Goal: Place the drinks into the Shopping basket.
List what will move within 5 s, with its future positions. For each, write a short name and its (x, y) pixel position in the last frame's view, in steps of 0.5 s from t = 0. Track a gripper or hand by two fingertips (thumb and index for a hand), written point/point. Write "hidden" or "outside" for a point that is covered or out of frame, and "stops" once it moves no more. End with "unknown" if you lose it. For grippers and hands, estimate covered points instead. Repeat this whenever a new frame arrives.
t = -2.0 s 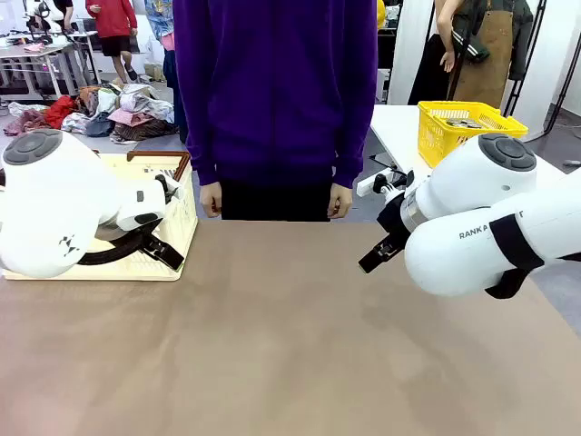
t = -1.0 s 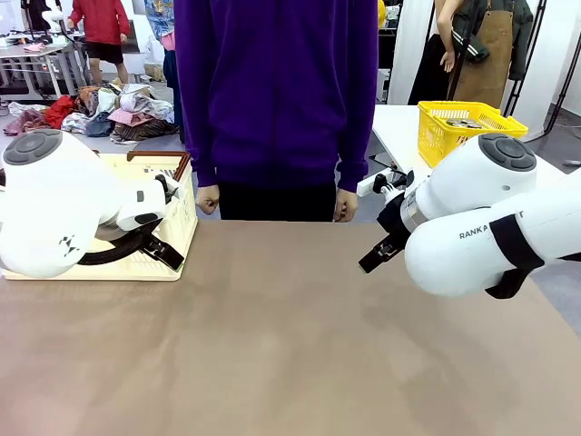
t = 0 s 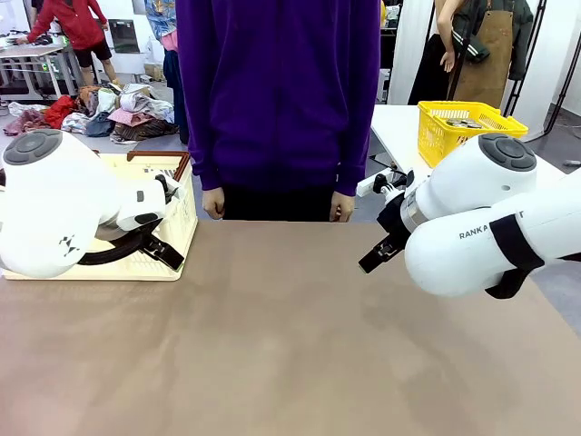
green soda can: (466, 141) (466, 141) (466, 141) (466, 141) (466, 141) (466, 141) (466, 141) (470, 107) (476, 52) (376, 161) (302, 272)
hand on the left: (221, 212)/(219, 218) (222, 213)/(220, 218) (225, 214)/(222, 219) (240, 216)/(235, 222) (254, 218)/(248, 225) (275, 219)/(269, 227) (282, 216)/(277, 223) (272, 214)/(267, 222) (259, 216)/(253, 223) (227, 209)/(224, 216) (211, 194)/(210, 200)
hand on the right: (331, 218)/(337, 223) (333, 218)/(337, 223) (336, 217)/(341, 221) (343, 205)/(349, 209) (351, 194)/(356, 197) (400, 128)/(408, 128) (450, 108)/(462, 106) (468, 87)/(482, 93) (476, 30)/(493, 49) (367, 152)/(380, 176) (285, 265)/(292, 296)
robot's left gripper: (177, 268)/(147, 249) (200, 291)/(170, 283) (86, 194)/(77, 214) outside outside stops
robot's right gripper: (404, 253)/(373, 274) (400, 292)/(365, 301) (498, 237)/(496, 202) outside outside stops

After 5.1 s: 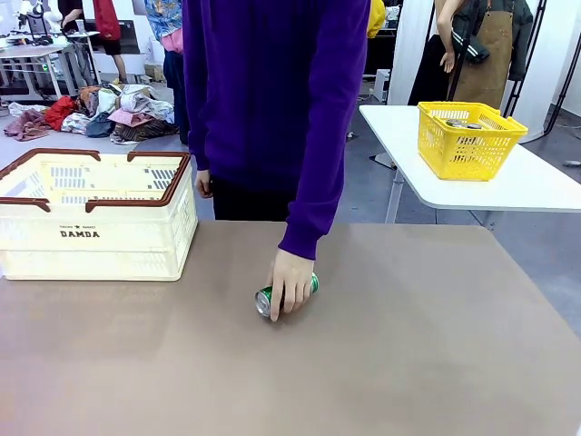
hand on the left: (208, 191)/(207, 197) (208, 192)/(207, 199) (208, 194)/(207, 201) (208, 194)/(207, 202) (207, 195)/(206, 202) (207, 195)/(206, 203) (206, 195)/(205, 203) (206, 195)/(205, 203) (207, 194)/(205, 202) (212, 203)/(212, 211) (210, 205)/(210, 212)
hand on the right: (269, 287)/(274, 320) (280, 284)/(290, 314) (291, 280)/(305, 308) (289, 279)/(309, 303) (281, 280)/(308, 303) (280, 280)/(306, 302) (276, 282)/(301, 303) (277, 282)/(303, 303) (271, 292)/(297, 316) (286, 284)/(295, 312) (286, 286)/(295, 315)
robot's left gripper: outside outside outside outside outside outside (93, 172)/(79, 198) (64, 167)/(46, 192) outside outside (85, 173)/(65, 198)

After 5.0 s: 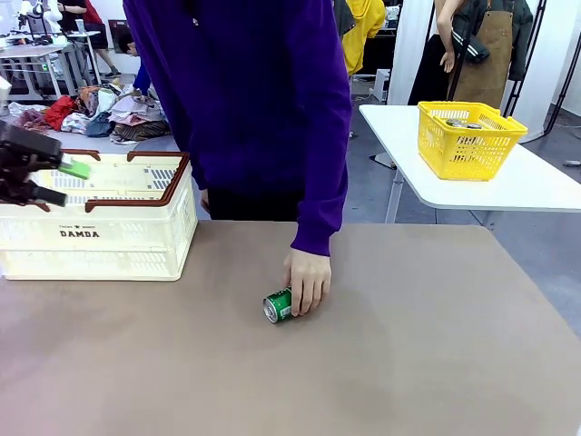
hand on the left: (210, 205)/(210, 212) (207, 205)/(207, 212) (205, 205)/(204, 212) (209, 206)/(208, 212) (223, 207)/(221, 213) (234, 204)/(231, 210) (236, 198)/(233, 205) (226, 200)/(223, 207) (221, 201)/(218, 208) stops
hand on the right: (286, 286)/(295, 315) (284, 288)/(297, 316) (282, 290)/(299, 317) (295, 275)/(311, 298) (327, 237)/(337, 250) (349, 216)/(354, 222) (350, 211)/(354, 219) (338, 208)/(343, 214) (330, 211)/(335, 216) stops
robot's left gripper: (85, 173)/(65, 198) outside outside outside (72, 168)/(50, 197) (125, 190)/(100, 207) (254, 268)/(224, 251) (272, 294)/(249, 268) (282, 284)/(256, 259) (308, 282)/(280, 259) (321, 283)/(297, 260)

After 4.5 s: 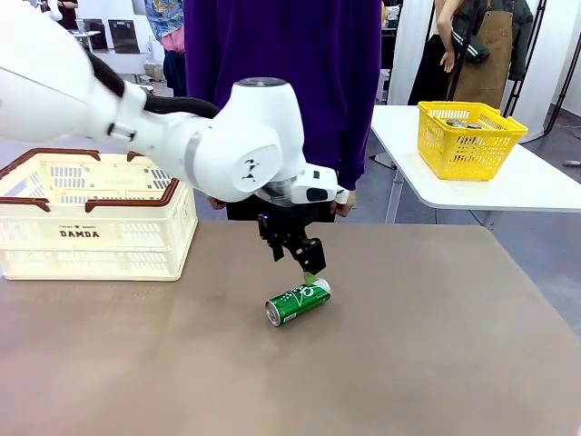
green soda can: (298, 302) (298, 302) (298, 302) (298, 302) (298, 302) (297, 302) (287, 279) (275, 251) (250, 213) (171, 140) (117, 129)
robot's left gripper: (308, 282)/(280, 259) (321, 283)/(297, 260) (311, 298)/(291, 274) (306, 316)/(288, 292) (308, 317)/(292, 296) (306, 315)/(296, 301) (304, 301)/(292, 287) (279, 236)/(262, 222) (283, 243)/(265, 229) (203, 156)/(183, 155) (129, 127)/(107, 134)

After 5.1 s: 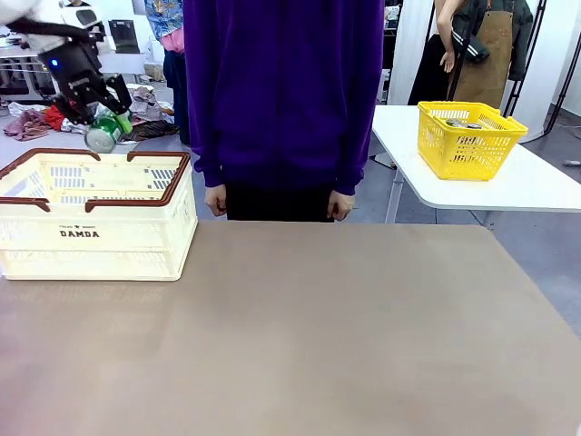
green soda can: (108, 130) (118, 154) (129, 178) (137, 202) (134, 224) (135, 225) (149, 252) (156, 254) (150, 253) stops
green soda can: (451, 142) (451, 142) (451, 142) (451, 142) (451, 142) (449, 128) (464, 76) (447, 121) (369, 184) (315, 229) (298, 249)
hand on the left: (223, 208)/(220, 215) (242, 211)/(238, 218) (262, 214)/(257, 221) (276, 216)/(271, 223) (272, 215)/(267, 222) (272, 215)/(267, 222) (267, 216)/(261, 223) (245, 214)/(241, 220) (230, 206)/(227, 213) (220, 201)/(217, 208) (218, 200)/(216, 206)
hand on the right: (329, 215)/(333, 220) (373, 174)/(380, 176) (418, 133)/(427, 133) (453, 104)/(463, 102) (448, 124)/(461, 123) (444, 120)/(457, 116) (458, 74)/(473, 62) (436, 111)/(459, 108) (360, 171)/(378, 175) (308, 212)/(322, 224) (293, 225)/(304, 247)
robot's left gripper: (129, 132)/(107, 139) (134, 145)/(113, 153) (141, 175)/(119, 178) (153, 209)/(131, 209) (152, 221)/(131, 222) (154, 222)/(132, 222) (159, 215)/(125, 216) (145, 177)/(109, 182) (98, 91)/(80, 128) outside outside

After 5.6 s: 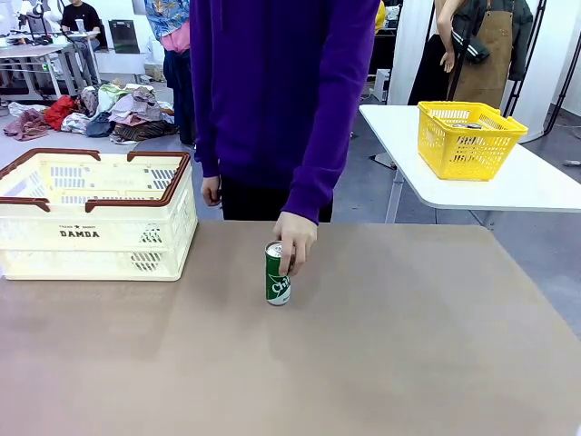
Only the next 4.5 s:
blue drink can: (471, 146) (471, 146) (471, 146) (471, 146) (471, 146) (471, 146) (471, 146) (473, 137) (481, 120) (491, 114)
hand on the left: (216, 198)/(214, 204) (221, 203)/(218, 210) (226, 209)/(223, 215) (232, 209)/(229, 216) (239, 206)/(236, 213) (240, 206)/(237, 213) (239, 207)/(235, 214) (239, 210)/(234, 216) (238, 213)/(233, 219) (234, 213)/(230, 219)
hand on the right: (275, 240)/(282, 274) (302, 227)/(308, 249) (328, 213)/(333, 224) (345, 209)/(349, 214) (355, 210)/(360, 214) (388, 187)/(395, 191) (437, 149)/(447, 152) (468, 120)/(479, 124) (470, 110)/(483, 112) (467, 108)/(488, 103)
robot's left gripper: outside outside outside (152, 115)/(125, 159) (263, 194)/(217, 205) (261, 185)/(215, 198) (296, 211)/(250, 221) (293, 239)/(250, 245) (299, 244)/(257, 248) (297, 260)/(255, 263)

